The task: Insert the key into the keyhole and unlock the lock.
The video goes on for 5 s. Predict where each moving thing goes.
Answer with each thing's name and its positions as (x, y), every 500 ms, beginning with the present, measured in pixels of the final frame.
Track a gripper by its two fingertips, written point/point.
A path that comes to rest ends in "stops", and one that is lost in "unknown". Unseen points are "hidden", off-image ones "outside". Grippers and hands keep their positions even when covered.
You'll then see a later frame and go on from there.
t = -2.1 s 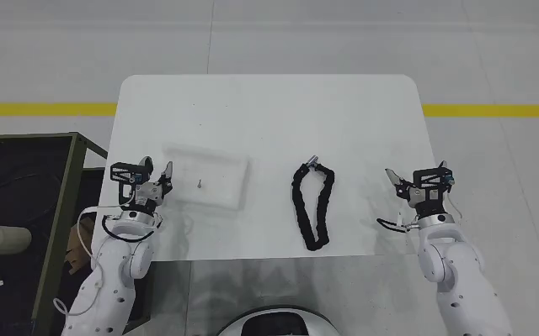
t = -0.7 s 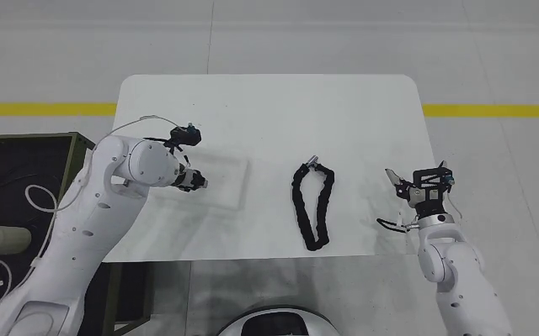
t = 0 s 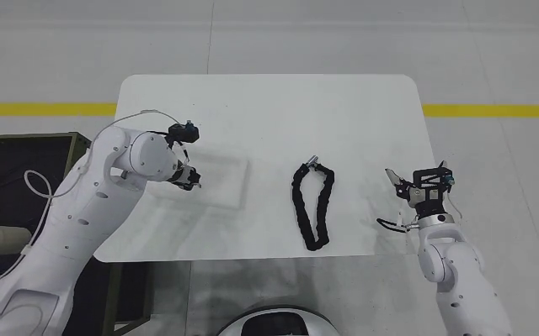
small silver key: (199, 185) (195, 158) (189, 133) stops
robot's left gripper: (195, 181)/(196, 181) (190, 157)/(191, 157) (178, 134)/(178, 134) stops
robot's right gripper: (385, 171)/(441, 163) (385, 171)/(441, 163) (385, 171)/(441, 163) (333, 158)/(374, 156) (286, 176)/(326, 181) (265, 171)/(307, 183) (279, 163)/(315, 173) (290, 155)/(313, 162) (302, 164)/(302, 164) (299, 169)/(302, 169) (290, 165)/(290, 165)

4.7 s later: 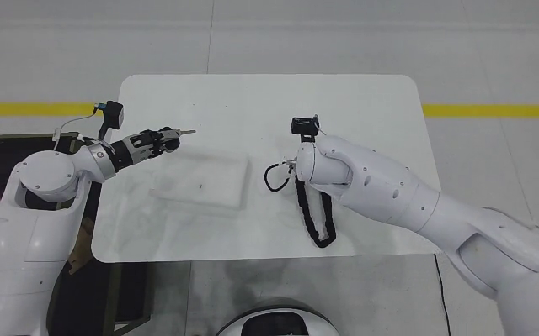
small silver key: (186, 132) (186, 132) (186, 132) (186, 132) (186, 132) (186, 132) (186, 132) (186, 132) (186, 132) (186, 132) (200, 143)
black chain lock with silver cylinder: (315, 202) (319, 208) (322, 212) (321, 213) (320, 209) (319, 202) (322, 205) (329, 222) (329, 223) (311, 192) (297, 183)
robot's left gripper: (178, 134)/(178, 134) (178, 134)/(178, 134) (178, 134)/(178, 134) (178, 134)/(178, 134) (178, 134)/(178, 134) (178, 134)/(178, 134) (178, 134)/(178, 134) (178, 134)/(178, 134) (178, 134)/(178, 134) (178, 134)/(178, 134) (206, 151)/(206, 150)
robot's right gripper: (300, 167)/(300, 167) (306, 171)/(307, 171) (300, 182)/(321, 181) (294, 188)/(313, 185) (299, 184)/(305, 183) (309, 163)/(310, 163) (303, 190)/(304, 190) (302, 202)/(306, 200) (304, 206)/(306, 205) (299, 156)/(300, 156) (292, 152)/(292, 152)

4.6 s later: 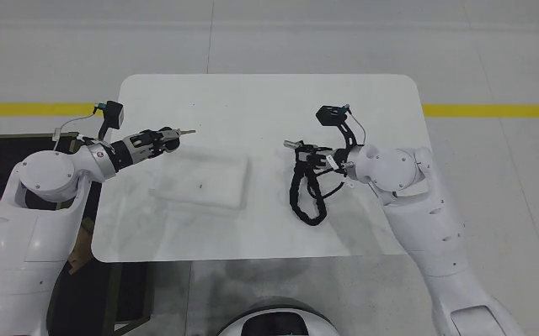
small silver key: (186, 132) (203, 145) (220, 158) (228, 166) (229, 171) (232, 175) (236, 177) (238, 179) (239, 184) (237, 192) (235, 195)
black chain lock with silver cylinder: (307, 184) (295, 183) (283, 183) (277, 187) (273, 195) (270, 202) (269, 206) (270, 206) (270, 210) (267, 214) (261, 217)
robot's left gripper: (178, 134)/(178, 134) (213, 152)/(212, 152) (221, 158)/(221, 158) (215, 158)/(215, 158) (217, 170)/(217, 169) (224, 175)/(223, 175) (229, 178)/(228, 178) (231, 180)/(231, 180) (232, 187)/(231, 186) (232, 197)/(231, 197) (230, 197)/(230, 196)
robot's right gripper: (299, 156)/(300, 156) (291, 152)/(292, 152) (286, 164)/(286, 164) (286, 174)/(285, 174) (284, 184)/(283, 184) (275, 192)/(275, 193) (274, 194)/(274, 195) (274, 196)/(273, 196) (277, 198)/(276, 199) (270, 204)/(269, 205) (263, 209)/(262, 209)

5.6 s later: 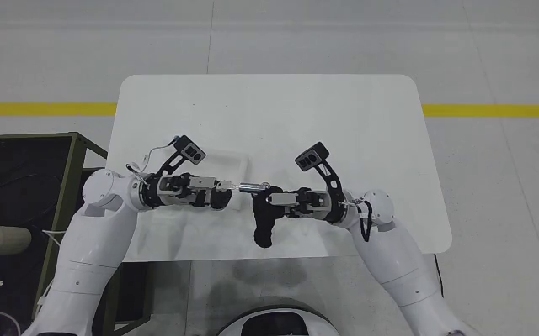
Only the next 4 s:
small silver key: (230, 186) (233, 186) (233, 191) (237, 196) (237, 196) (245, 190) (250, 178) (268, 165) (289, 165)
black chain lock with silver cylinder: (264, 213) (266, 213) (263, 215) (264, 217) (264, 214) (267, 208) (271, 202) (279, 202) (284, 210)
robot's left gripper: (231, 195)/(215, 182) (229, 192)/(213, 180) (227, 191)/(227, 190) (234, 197)/(233, 197) (233, 198)/(233, 197) (243, 187)/(243, 188) (241, 177)/(241, 178) (223, 144)/(239, 164) (225, 166)/(224, 181)
robot's right gripper: (268, 201)/(267, 201) (270, 201)/(269, 201) (266, 207)/(265, 207) (264, 209)/(263, 210) (264, 206)/(264, 206) (270, 199)/(270, 199) (274, 191)/(274, 191) (294, 181)/(295, 181) (293, 187)/(317, 171)

